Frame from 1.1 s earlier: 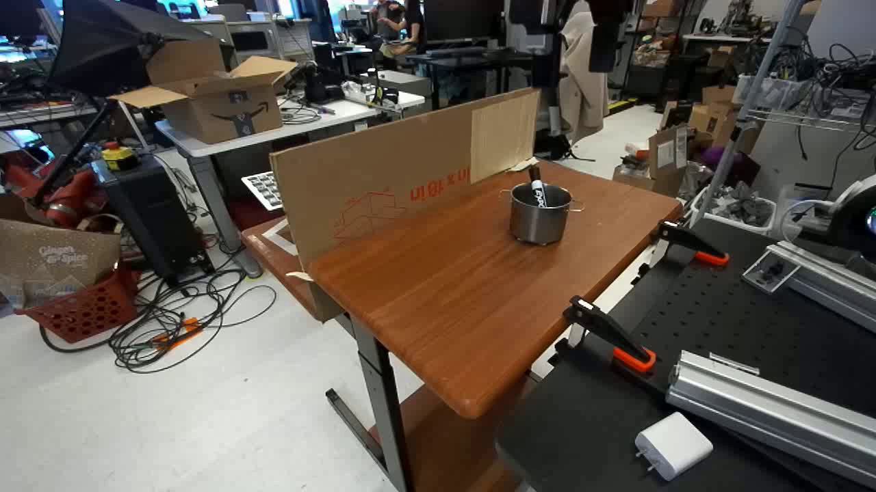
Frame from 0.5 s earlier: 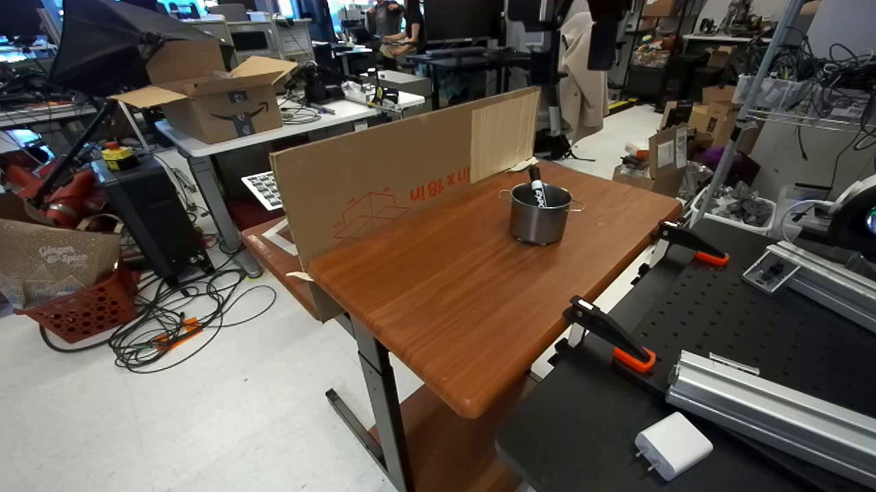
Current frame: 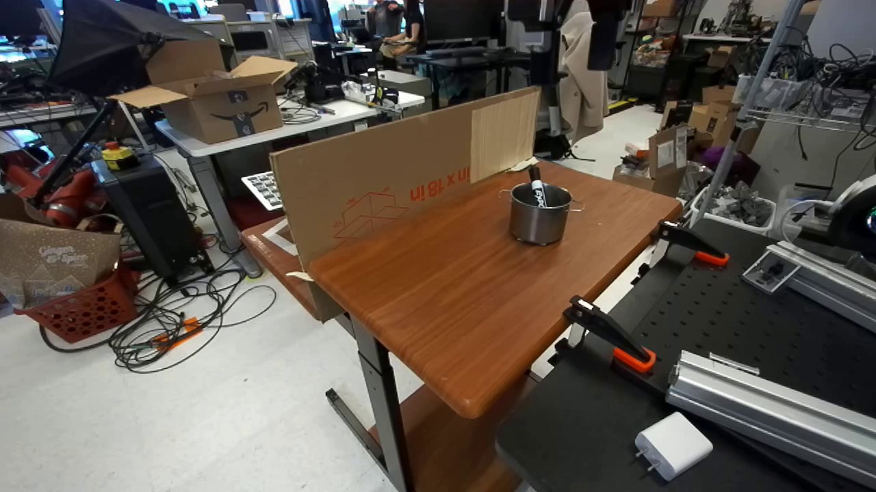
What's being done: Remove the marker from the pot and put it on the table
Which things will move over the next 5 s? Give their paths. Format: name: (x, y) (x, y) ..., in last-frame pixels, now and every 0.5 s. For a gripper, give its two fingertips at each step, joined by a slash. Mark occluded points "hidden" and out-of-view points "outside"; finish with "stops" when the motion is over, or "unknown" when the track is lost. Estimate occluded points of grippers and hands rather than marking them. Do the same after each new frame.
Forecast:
black and white marker: (539, 200) (539, 200) (539, 200) (539, 200) (539, 200) (539, 200) (539, 200) (532, 189) (526, 178) (509, 140) (486, 182)
gripper: (600, 66)/(549, 81) (600, 66)/(549, 81) (583, 78)/(524, 87) (576, 106)/(519, 105) (566, 137)/(511, 130) (570, 165)/(518, 160) (557, 179)/(521, 176) (540, 178)/(529, 177) (532, 154)/(522, 152) (517, 100)/(505, 97) (491, 152)/(479, 150)

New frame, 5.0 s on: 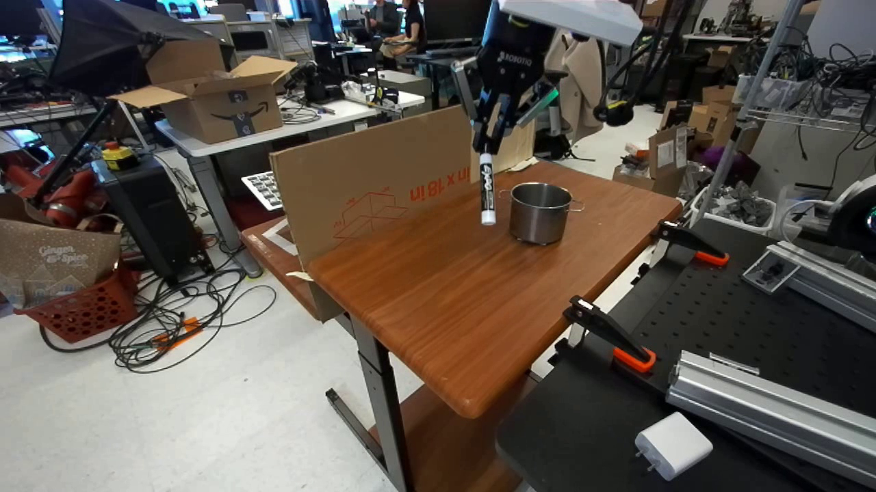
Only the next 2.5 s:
black and white marker: (486, 182) (474, 240) (454, 254) stops
gripper: (491, 152)/(479, 150) (474, 210)/(461, 210) (450, 230)/(438, 231) (446, 247)/(435, 249) (451, 241)/(418, 248) (456, 225)/(404, 234)

